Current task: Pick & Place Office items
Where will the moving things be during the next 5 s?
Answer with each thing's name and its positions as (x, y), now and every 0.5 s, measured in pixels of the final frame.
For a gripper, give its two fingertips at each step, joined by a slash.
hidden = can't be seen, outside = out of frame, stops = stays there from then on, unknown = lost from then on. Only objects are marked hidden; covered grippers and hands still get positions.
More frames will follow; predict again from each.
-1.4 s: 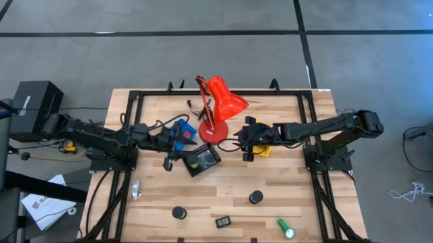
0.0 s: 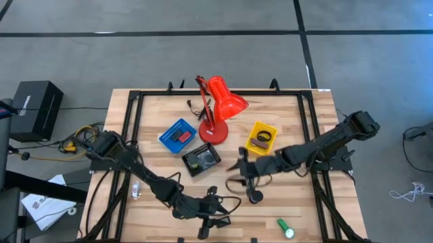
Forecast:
small black digital display: (223, 221) (223, 221) (223, 221) (223, 221) (223, 221) (224, 218) (226, 210) (228, 202) (229, 199) (227, 196) (217, 190)
robot's left gripper: (230, 214)/(228, 223) (223, 213)/(222, 222) (221, 213)/(221, 222) (221, 217)/(220, 229) (221, 215)/(220, 228) (222, 207)/(221, 219) (223, 206)/(223, 217) (222, 203)/(221, 213) (224, 201)/(224, 207) (224, 204)/(224, 207) (221, 201)/(221, 204)
robot's right gripper: (227, 179)/(226, 171) (234, 199)/(232, 190) (238, 205)/(236, 196) (237, 204)/(236, 195) (234, 197)/(232, 188) (231, 191)/(230, 182) stops

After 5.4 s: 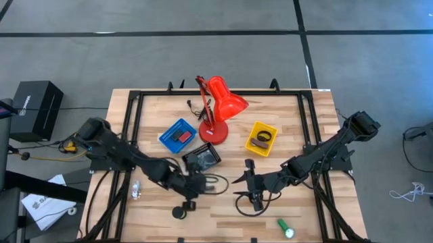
small black digital display: (208, 184) (183, 155) (176, 138) (174, 136) (172, 138) (172, 139) (171, 139) (170, 138) (170, 139) hidden hidden
robot's left gripper: (205, 189)/(204, 192) (181, 156)/(182, 159) (172, 143)/(173, 145) (174, 143)/(175, 145) (173, 142)/(175, 143) (173, 142)/(175, 143) (171, 137)/(175, 142) (172, 136)/(174, 138) (181, 133)/(182, 133) (181, 136)/(181, 136) (182, 132)/(182, 132)

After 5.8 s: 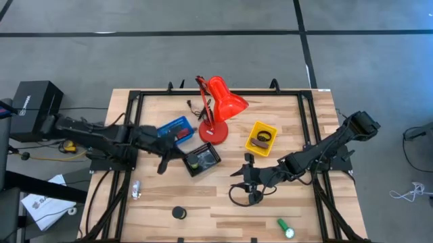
green jar with black lid: (179, 213) (179, 213) (179, 213) (179, 213) (179, 213) (183, 211) (186, 209) (192, 203) (206, 180) (208, 160) (204, 159)
robot's left gripper: (187, 156)/(187, 157) (186, 185)/(183, 191) (191, 196)/(186, 206) (194, 206)/(187, 219) (188, 206)/(180, 221) (185, 206)/(177, 220) (182, 207)/(176, 219) (194, 198)/(190, 209) (207, 176)/(204, 187) (208, 151)/(207, 161) (203, 148)/(203, 158)
robot's right gripper: (231, 185)/(231, 177) (227, 173)/(227, 165) (222, 152)/(223, 144) (222, 152)/(223, 145) (222, 152)/(223, 145) (222, 152)/(223, 145) (222, 152)/(223, 145) (222, 152)/(223, 145) (225, 153)/(226, 146) (229, 151)/(229, 144) (230, 149)/(230, 141)

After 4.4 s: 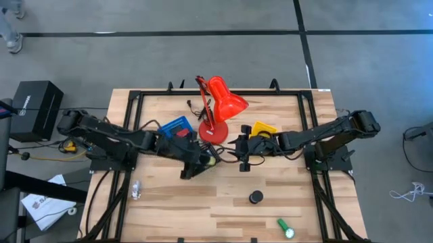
green jar with black lid: (208, 160) (205, 159) (202, 158) (201, 156) (200, 154) (200, 153) stops
robot's left gripper: (208, 154)/(207, 164) (205, 147)/(205, 157) (202, 152)/(202, 161) (199, 145)/(200, 154) (199, 146)/(199, 155) (199, 146)/(199, 156) (199, 145)/(200, 154) (201, 143)/(202, 152) (204, 144)/(205, 153) (203, 142)/(204, 153) (200, 134)/(201, 147)

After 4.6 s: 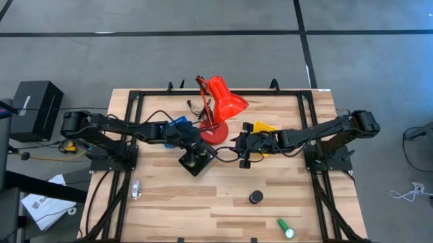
small white stapler: (136, 190) (136, 190) (136, 190) (136, 190) (136, 190) (136, 190) (136, 190) (136, 190) (140, 192) (157, 193) (179, 185)
robot's left gripper: (203, 141)/(204, 152) (199, 135)/(200, 148) (198, 152)/(196, 164) (168, 178)/(170, 185) (147, 179)/(153, 185) (136, 183)/(145, 190) (129, 184)/(140, 189) (134, 187)/(141, 190) (140, 188)/(143, 190) (158, 189)/(160, 190) (183, 177)/(184, 180)
robot's right gripper: (229, 149)/(230, 141) (229, 149)/(230, 141) (229, 149)/(230, 141) (229, 148)/(230, 141) (229, 148)/(230, 141) (229, 149)/(230, 141) (229, 148)/(230, 141) (229, 148)/(230, 141) (229, 148)/(230, 141) (229, 148)/(230, 141) (222, 145)/(223, 138)

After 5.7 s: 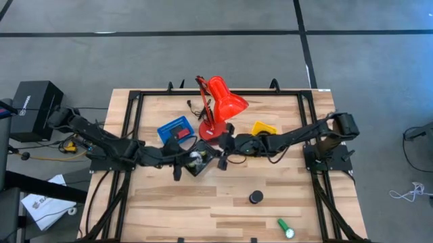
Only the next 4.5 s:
small white stapler: (196, 157) (196, 156) (197, 155) (197, 154) (198, 154) (201, 153) (205, 153) hidden hidden hidden
robot's right gripper: (206, 147)/(208, 140) (201, 154)/(203, 147) (200, 158)/(202, 150) (196, 153)/(199, 146) (197, 150)/(198, 146) (197, 148)/(198, 147) (212, 144)/(212, 143) (243, 133)/(243, 133) (261, 131)/(262, 131) (263, 137)/(264, 137)

